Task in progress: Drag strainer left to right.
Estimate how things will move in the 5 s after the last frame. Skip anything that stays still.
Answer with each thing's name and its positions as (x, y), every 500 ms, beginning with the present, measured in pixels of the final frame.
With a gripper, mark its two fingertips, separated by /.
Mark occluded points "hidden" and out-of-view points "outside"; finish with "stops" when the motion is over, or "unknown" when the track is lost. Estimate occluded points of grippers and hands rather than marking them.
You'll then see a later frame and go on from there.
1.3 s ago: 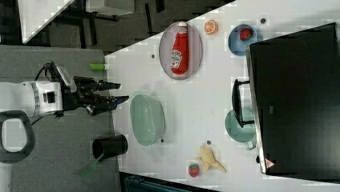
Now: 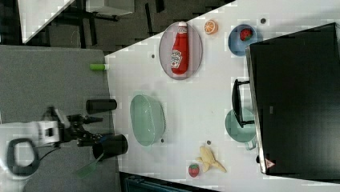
green oval strainer: (147, 120) (147, 120) (147, 120) (147, 120) (147, 120) (150, 118) (155, 116) (161, 115) (172, 114) (184, 112) (195, 113)
black robot gripper: (103, 119)/(111, 136) (120, 115)/(125, 132) (135, 112)/(139, 129) (142, 110)/(146, 129) (148, 108)/(152, 128) (154, 106)/(157, 127) (160, 103)/(162, 126) (167, 103)/(168, 126) (178, 101)/(179, 125) (192, 98)/(193, 123) (203, 97)/(205, 123)

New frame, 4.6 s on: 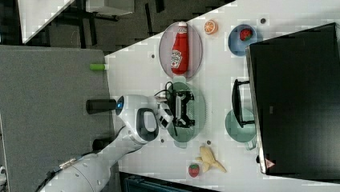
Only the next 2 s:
green oval strainer: (185, 112) (196, 113) (201, 113) stops
black robot gripper: (193, 98)/(194, 123) (204, 97)/(207, 123) (194, 101)/(199, 126) (168, 108)/(175, 133) (146, 114)/(155, 138)

